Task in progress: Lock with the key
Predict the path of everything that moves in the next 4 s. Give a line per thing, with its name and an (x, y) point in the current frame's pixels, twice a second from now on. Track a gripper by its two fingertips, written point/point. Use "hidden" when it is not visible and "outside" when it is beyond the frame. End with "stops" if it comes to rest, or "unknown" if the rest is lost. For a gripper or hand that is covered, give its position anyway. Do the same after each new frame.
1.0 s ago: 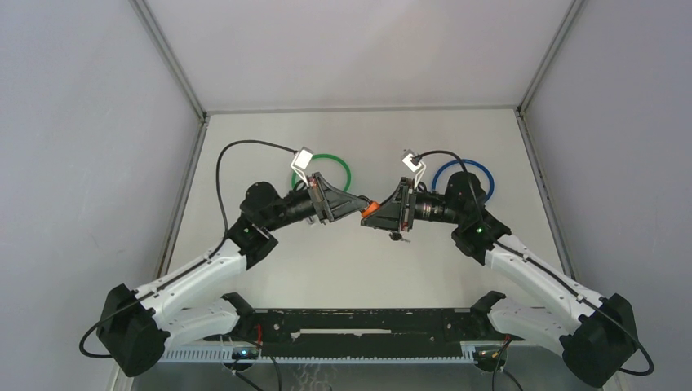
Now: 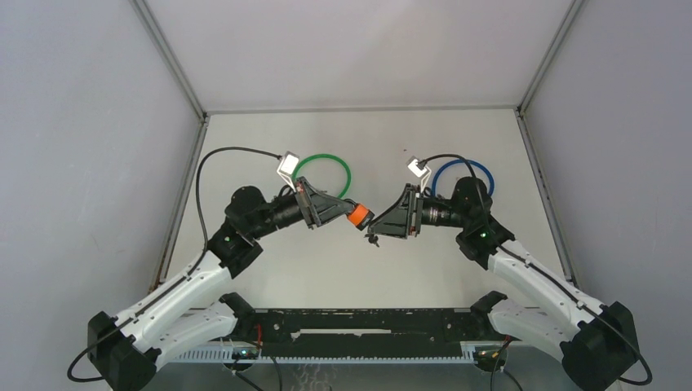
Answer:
orange padlock: (358, 214) (356, 214) (353, 208) (347, 187) (380, 208) (392, 217) stops
black-headed key bunch: (372, 235) (371, 237) (375, 235) (387, 243) (429, 231) (424, 240) (409, 248) (402, 248) (402, 248)
robot's left gripper: (351, 203)/(351, 203) (349, 203)/(349, 203) (348, 201)/(348, 201) (339, 165)/(339, 165) (380, 205)/(380, 205) (394, 205)/(395, 205) (370, 202)/(392, 204) (316, 185)/(343, 189) (259, 213)/(290, 209)
robot's right gripper: (369, 228)/(370, 224) (366, 230)/(366, 226) (365, 226)/(365, 226) (378, 233)/(378, 233) (428, 221)/(428, 221) (416, 237)/(416, 237) (407, 241)/(407, 241) (401, 217)/(411, 220) (449, 181)/(475, 192)

